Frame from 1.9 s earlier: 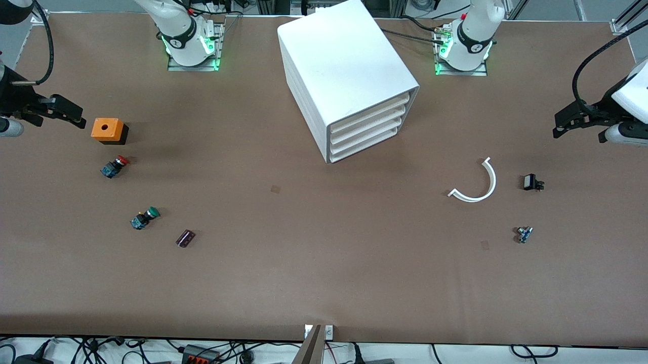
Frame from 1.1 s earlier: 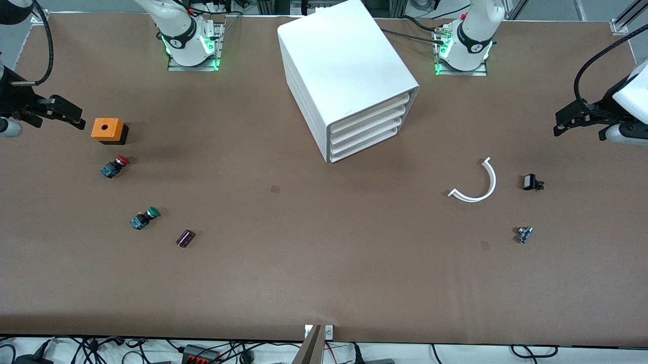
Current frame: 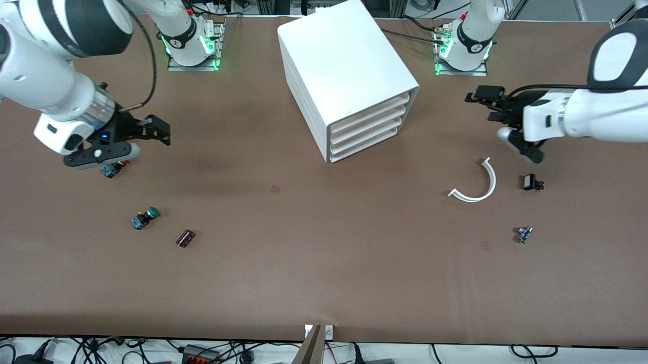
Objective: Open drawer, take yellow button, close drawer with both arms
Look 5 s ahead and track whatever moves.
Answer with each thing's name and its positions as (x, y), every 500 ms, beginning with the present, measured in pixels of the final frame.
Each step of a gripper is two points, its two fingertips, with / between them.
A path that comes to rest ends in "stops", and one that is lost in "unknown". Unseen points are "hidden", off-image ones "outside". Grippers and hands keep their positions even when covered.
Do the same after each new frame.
white top drawer: (353, 73) (353, 73) (353, 73) (353, 73) (353, 73) (353, 73) (353, 73) (360, 90) (366, 102) (369, 111) (372, 116)
yellow push button: hidden hidden hidden hidden hidden hidden hidden (366, 112) (370, 121) (374, 129) (377, 136)
robot's left gripper: (466, 98)/(487, 116) (427, 95)/(433, 116) (407, 109)/(404, 126) (397, 112)/(390, 125) (387, 105)/(382, 116) (380, 103)/(378, 107) (379, 105)/(379, 107) (387, 114)/(386, 115) (394, 129)/(393, 131) (399, 138)/(399, 139) (401, 144)/(401, 146)
robot's right gripper: (131, 150)/(167, 143) (168, 163)/(203, 152) (212, 172)/(247, 159) (237, 177)/(271, 163) (237, 179)/(271, 165) (241, 178)/(275, 164) (248, 180)/(281, 165) (260, 180)/(293, 164) (281, 176)/(314, 158) (310, 160)/(341, 142) (340, 152)/(371, 135)

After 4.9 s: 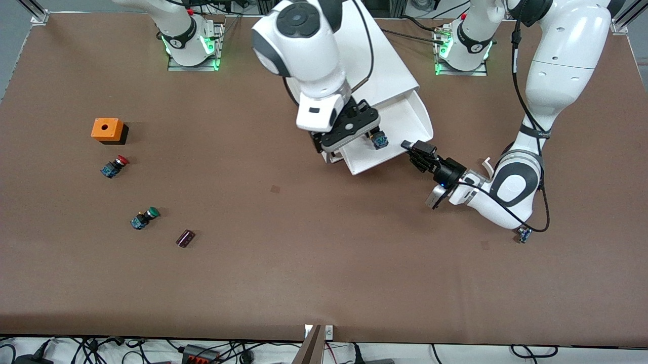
yellow push button: (377, 135) (377, 136) (377, 136) (378, 136) (378, 136) (378, 136) (372, 138) (311, 166) (265, 179) (220, 191) (214, 197)
robot's left gripper: (401, 142)/(400, 144) (411, 150)/(413, 157) (452, 161)/(469, 171) (480, 180)/(509, 179) (492, 185)/(525, 177) (497, 188)/(530, 180) (492, 192)/(526, 184) (486, 191)/(519, 185) (436, 201)/(466, 192) (397, 187)/(424, 177) (380, 168)/(408, 160)
robot's right gripper: (333, 155)/(364, 137) (350, 150)/(379, 133) (361, 150)/(390, 135) (364, 150)/(390, 138) (369, 149)/(388, 140) (373, 147)/(386, 142) (370, 147)/(384, 141) (301, 174)/(317, 171) (236, 197)/(251, 193) (208, 204)/(222, 200) (204, 210)/(217, 206)

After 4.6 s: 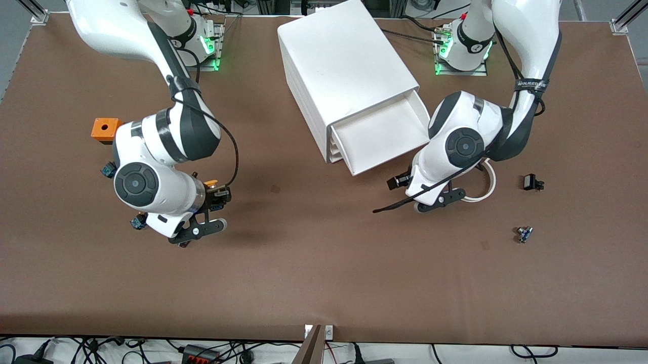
white top drawer: (373, 117) (368, 108) (364, 98) (360, 88) (355, 76) stops
yellow push button: (212, 193) (214, 197) (217, 202) (219, 205) stops
robot's left gripper: (394, 185)/(422, 175) (379, 165)/(406, 156) (367, 148)/(394, 140) (357, 138)/(385, 131) (353, 132)/(380, 125) (352, 131)/(380, 124) (387, 153)/(416, 144) (464, 168)/(498, 164) (515, 150)/(554, 151) (557, 117)/(602, 121) (558, 113)/(604, 117)
robot's right gripper: (208, 205)/(222, 201) (205, 210)/(217, 207) (212, 211)/(223, 208) (213, 214)/(225, 211) (189, 217)/(217, 210) (147, 206)/(181, 201) (79, 182)/(119, 181) (24, 172)/(66, 175) (4, 155)/(45, 159) (15, 140)/(57, 144) (19, 135)/(60, 139)

